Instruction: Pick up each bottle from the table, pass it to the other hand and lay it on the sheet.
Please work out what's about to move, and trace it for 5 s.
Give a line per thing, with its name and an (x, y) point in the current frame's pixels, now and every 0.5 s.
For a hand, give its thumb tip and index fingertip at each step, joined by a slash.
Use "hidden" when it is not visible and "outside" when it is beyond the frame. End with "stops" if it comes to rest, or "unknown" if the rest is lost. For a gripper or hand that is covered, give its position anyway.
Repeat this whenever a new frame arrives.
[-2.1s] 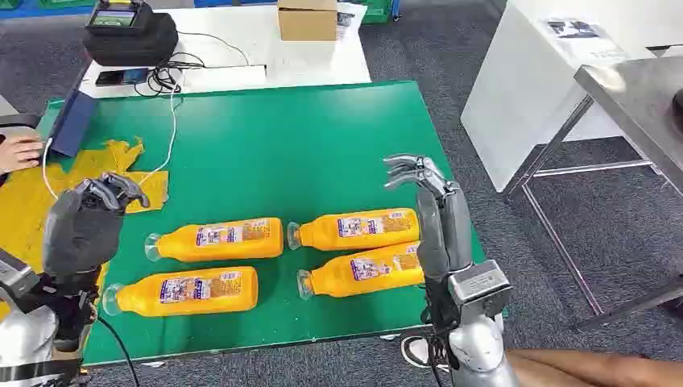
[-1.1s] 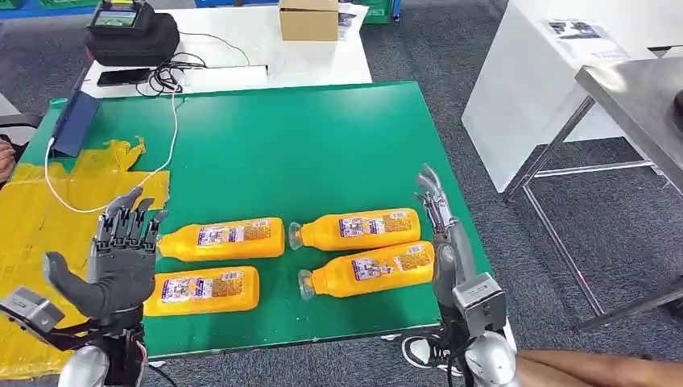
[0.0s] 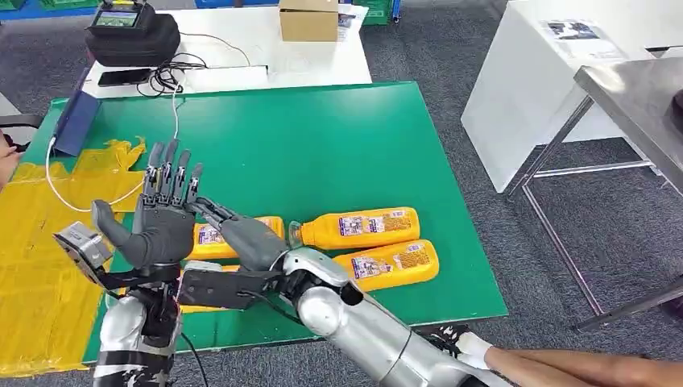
orange detergent bottle: (185, 292) (185, 292) (185, 292) (185, 291) (187, 289) (190, 289) (193, 264) (192, 222) (176, 217) (156, 221) (137, 224)
left robot hand: (98, 203)/(157, 144) (56, 160)/(54, 94) (50, 154)/(47, 83) (44, 148)/(40, 72) (35, 140)/(31, 66) (19, 148)/(7, 87) (9, 186)/(0, 142) (3, 238)/(0, 218) (52, 249)/(50, 224) (115, 251)/(113, 212) (178, 252)/(176, 201)
right robot hand: (208, 273)/(190, 200) (197, 310)/(195, 254) (203, 311)/(205, 254) (209, 313)/(215, 256) (214, 315)/(224, 266) (218, 314)/(229, 268) (222, 303)/(233, 252) (226, 284)/(240, 226) (219, 283)/(230, 223) (208, 287)/(216, 224) (197, 291)/(203, 226)
human hand on the left: (13, 150)/(21, 155) (13, 150)/(21, 155) (13, 148)/(23, 154) (13, 148)/(23, 153) (13, 148)/(23, 153) outside outside (17, 150)/(21, 166) (56, 156)/(66, 175) (106, 165)/(121, 186) (155, 173)/(176, 197)

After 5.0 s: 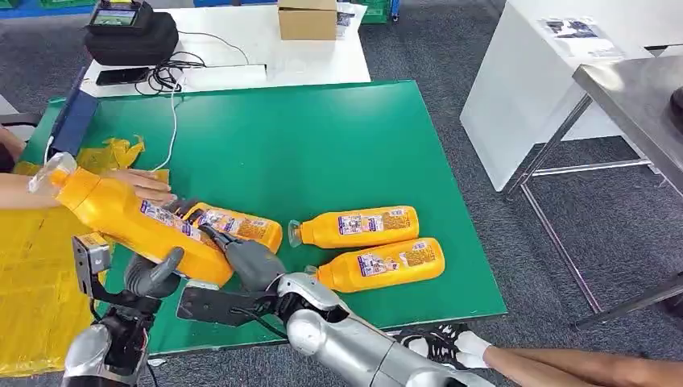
orange detergent bottle: (137, 224) (105, 204) (74, 183) (67, 188) (106, 219) (155, 216) (180, 200) (171, 201) (110, 211) (49, 220) (26, 222)
orange detergent bottle: (221, 228) (221, 232) (221, 237) (221, 239) (229, 238) (250, 238) (266, 238) (266, 243) (255, 202) (244, 161) (173, 160)
orange detergent bottle: (356, 229) (356, 229) (356, 229) (356, 229) (362, 228) (381, 226) (395, 225) stops
left robot hand: (178, 252)/(176, 201) (139, 231)/(112, 189) (100, 210)/(47, 176) (88, 211)/(27, 183) (120, 235)/(80, 205) (157, 238)/(134, 198) (169, 218)/(152, 173) (153, 187)/(133, 149) (109, 184)/(125, 153) (65, 180)/(117, 157) (136, 202)/(164, 157)
right robot hand: (197, 291)/(203, 226) (206, 289)/(218, 224) (214, 287)/(232, 222) (223, 277)/(246, 214) (232, 252)/(257, 199) (236, 243)/(263, 198) (242, 256)/(270, 212) (261, 267)/(290, 221) (258, 246)/(288, 200) (254, 225)/(286, 179) (208, 237)/(235, 178)
human hand on the left: (155, 173)/(176, 197) (99, 162)/(116, 180) (44, 150)/(55, 163) (11, 144)/(19, 152) (11, 145)/(20, 150) (11, 145)/(19, 151) (40, 149)/(50, 158) (113, 159)/(130, 171) (71, 187)/(83, 208) (30, 214)/(35, 244) (62, 205)/(53, 230)

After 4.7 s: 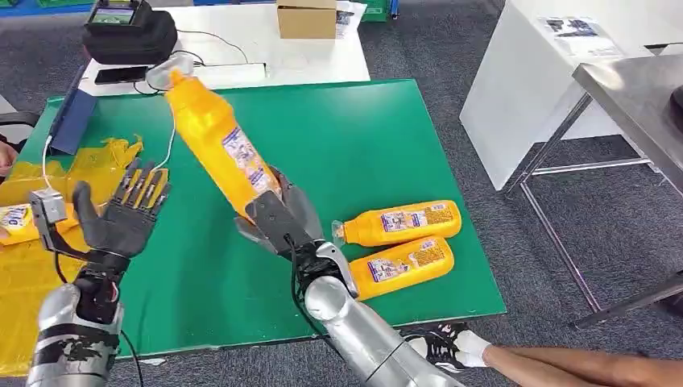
orange detergent bottle: (29, 221) (23, 222) hidden (62, 73) (110, 60) (129, 58) (130, 59) (135, 60) (141, 62) (138, 61) (135, 61)
orange detergent bottle: (219, 148) (142, 168) (144, 176) (146, 178) (158, 153) (99, 187) (71, 257) (73, 288) (85, 282) (90, 275) (93, 269)
left robot hand: (81, 185)/(136, 161) (172, 214)/(184, 154) (192, 242)/(192, 163) (194, 243)/(188, 167) (187, 206)/(144, 157) (97, 229)/(63, 179) (56, 293)/(41, 238) (53, 323)/(47, 266) (78, 314)/(70, 255) (84, 272)/(87, 220) (52, 210)/(84, 176)
right robot hand: (236, 220)/(271, 169) (189, 248)/(211, 184) (188, 257)/(210, 190) (188, 257)/(210, 192) (193, 293)/(205, 217) (228, 289)/(240, 214) (315, 265)/(320, 191) (380, 253)/(378, 177) (403, 257)/(398, 189) (400, 277)/(397, 226) (389, 297)/(387, 246)
human hand on the left: outside (62, 205)/(53, 230) outside (32, 34)/(58, 51) (99, 31)/(118, 47) (38, 59)/(38, 53) outside outside outside outside (24, 203)/(29, 240)

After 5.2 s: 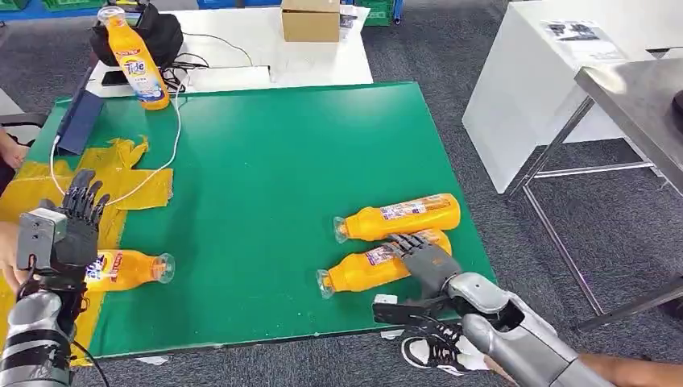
orange detergent bottle: (93, 269) (30, 247) (17, 238) (16, 235) hidden (34, 102) (64, 93) (95, 84) (115, 78) stops
orange detergent bottle: (385, 263) (384, 262) (356, 229) (302, 214) (247, 243) (252, 248) (251, 259) (249, 270) (248, 280) (247, 283) (243, 280)
left robot hand: (47, 203)/(85, 171) (50, 190)/(91, 159) (62, 208)/(107, 172) (131, 229)/(158, 173) (220, 249)/(219, 165) (240, 257)/(233, 164) (246, 257)/(245, 167) (251, 257)/(256, 170) (255, 257)/(265, 186) (255, 257)/(266, 215) (252, 254)/(254, 217)
right robot hand: (386, 297)/(384, 245) (383, 289)/(384, 242) (351, 261)/(368, 215) (297, 253)/(323, 205) (242, 283)/(265, 230) (235, 285)/(266, 240) (234, 295)/(263, 249) (233, 305)/(261, 257) (233, 313)/(260, 264) (233, 317)/(261, 267) (234, 314)/(260, 262)
human hand on the left: (27, 235)/(26, 286) outside (32, 221)/(23, 242) (21, 219)/(17, 244) outside outside outside outside outside outside outside

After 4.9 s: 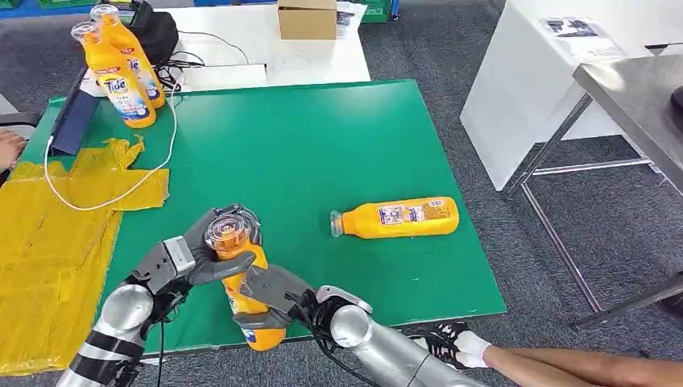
orange detergent bottle: (246, 283) (218, 257) (139, 211) (78, 257) (47, 272) (51, 254) (37, 251) (26, 240) (19, 217) (19, 178) (19, 139)
orange detergent bottle: (397, 218) (397, 218) (397, 218) (397, 218) (397, 218) (396, 218) (392, 215) (394, 222) (378, 225) (333, 222) (288, 220)
left robot hand: (254, 257)/(257, 219) (237, 237)/(233, 203) (174, 206)/(161, 176) (135, 254)/(146, 219) (118, 273)/(133, 234) (135, 273)/(151, 214) (161, 239)/(170, 184) (162, 220)/(178, 164) (164, 210)/(190, 154) (167, 215)/(207, 161) (171, 220)/(225, 167)
right robot hand: (233, 317)/(261, 267) (243, 294)/(251, 228) (315, 237)/(307, 196) (387, 213)/(382, 176) (433, 219)/(436, 167) (445, 245)/(446, 186) (390, 241)/(408, 196) (376, 246)/(393, 205) (352, 248)/(371, 209) (312, 247)/(337, 206) (272, 245)/(304, 203)

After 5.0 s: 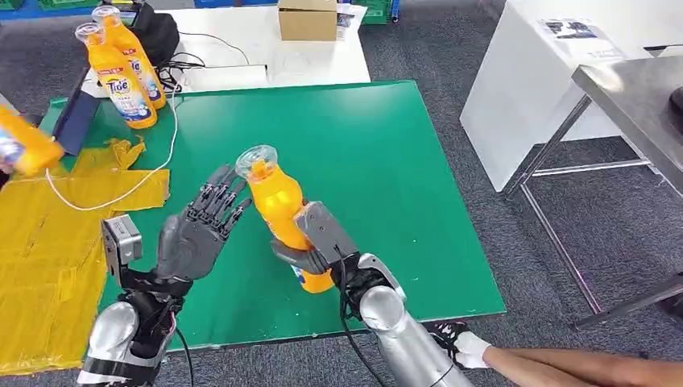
orange detergent bottle: (19, 139) (88, 107) (112, 95) stops
orange detergent bottle: (288, 220) (253, 240) (241, 252) (242, 256) (243, 257) (243, 258) (244, 259) (244, 260) (244, 261) (242, 262) (218, 241)
left robot hand: (171, 220)/(225, 167) (213, 232)/(231, 161) (234, 238)/(239, 179) (238, 238)/(241, 196) (241, 237)/(240, 198) (242, 238)/(241, 199) (244, 239)/(242, 200) (247, 241)/(243, 199) (249, 242)/(243, 199) (250, 247)/(244, 201) (239, 233)/(227, 196)
right robot hand: (272, 245)/(304, 203) (236, 270)/(274, 224) (221, 282)/(261, 234) (221, 285)/(261, 236) (223, 286)/(261, 237) (223, 287)/(262, 238) (223, 288)/(263, 239) (224, 289)/(263, 240) (224, 290)/(264, 241) (221, 296)/(258, 236) (234, 284)/(242, 232)

